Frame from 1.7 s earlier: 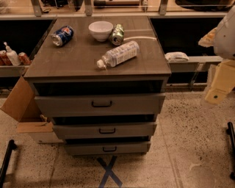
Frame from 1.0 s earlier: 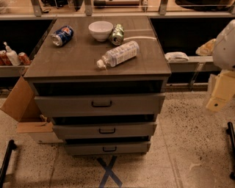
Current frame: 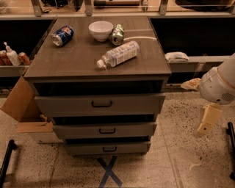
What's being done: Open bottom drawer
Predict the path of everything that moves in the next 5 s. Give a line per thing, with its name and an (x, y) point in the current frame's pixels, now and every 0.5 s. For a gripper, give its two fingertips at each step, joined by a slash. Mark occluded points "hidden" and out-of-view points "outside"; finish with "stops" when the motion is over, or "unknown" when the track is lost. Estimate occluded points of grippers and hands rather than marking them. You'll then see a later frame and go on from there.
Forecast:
robot gripper with yellow fingers: (181, 86)/(196, 135) (171, 100)/(187, 149) (162, 114)/(177, 162) (156, 124)/(171, 168) (151, 134)/(164, 174) (147, 142)/(159, 179) (144, 147)/(157, 183) (141, 150)/(153, 184) (137, 148)/(149, 181) (134, 145)/(144, 176) (130, 143)/(141, 173)

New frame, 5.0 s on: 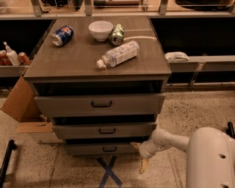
gray drawer with black handle: (108, 146) (108, 146) (108, 146) (108, 146) (108, 146) (108, 148) (108, 152) stops
robot gripper with yellow fingers: (130, 143)/(141, 173) (129, 142)/(139, 171) (127, 140)/(136, 169) (125, 139)/(133, 167) (124, 140)/(129, 163) (125, 145)/(126, 160) (125, 153)/(126, 160) (124, 151)/(126, 158) (124, 151)/(126, 158) (124, 150)/(127, 160) (124, 144)/(130, 166)

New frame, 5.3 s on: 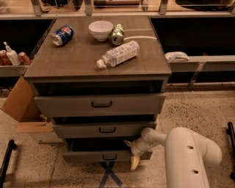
gray drawer with black handle: (108, 150) (108, 151) (108, 153) (108, 158) (108, 158) (108, 158) (108, 158) (108, 158) (108, 158) (108, 160) (108, 164)
robot gripper with yellow fingers: (124, 141)/(132, 170) (123, 148)/(132, 172) (123, 154)/(128, 170) (124, 162)/(128, 173) (125, 164)/(128, 172) (125, 163)/(128, 172) (125, 163)/(128, 172) (124, 157)/(131, 177) (126, 159)/(136, 184) (128, 164)/(137, 187) (130, 175)/(133, 187)

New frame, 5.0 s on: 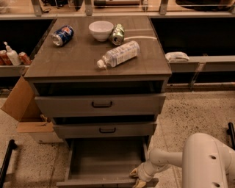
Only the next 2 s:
robot gripper with yellow fingers: (130, 175)/(133, 187) (130, 171)/(137, 187) (130, 167)/(141, 187) (131, 162)/(144, 187) (132, 156)/(145, 187)

